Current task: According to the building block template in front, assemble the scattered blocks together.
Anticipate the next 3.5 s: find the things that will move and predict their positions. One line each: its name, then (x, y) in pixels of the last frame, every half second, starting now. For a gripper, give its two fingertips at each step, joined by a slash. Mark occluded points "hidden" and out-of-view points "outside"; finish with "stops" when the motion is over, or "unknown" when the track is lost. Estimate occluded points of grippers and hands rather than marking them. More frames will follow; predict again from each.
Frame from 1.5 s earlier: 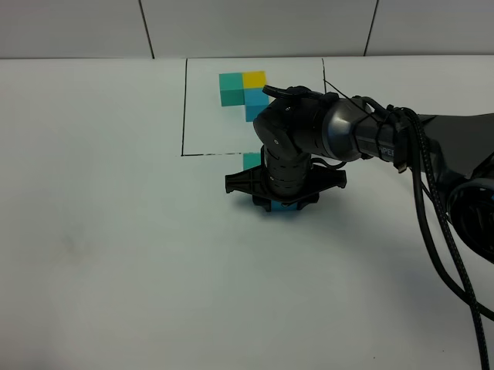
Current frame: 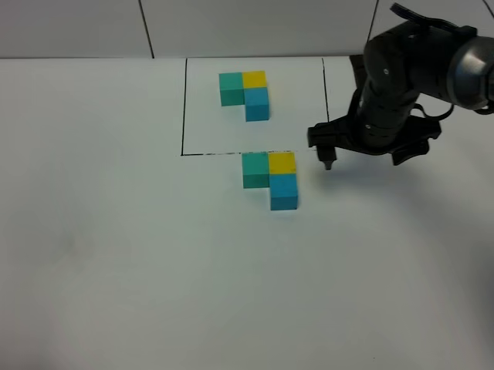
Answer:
black robot gripper: (328, 168)/(396, 163) (418, 168)/(468, 166) (469, 167)/(492, 166) outside outside outside outside outside

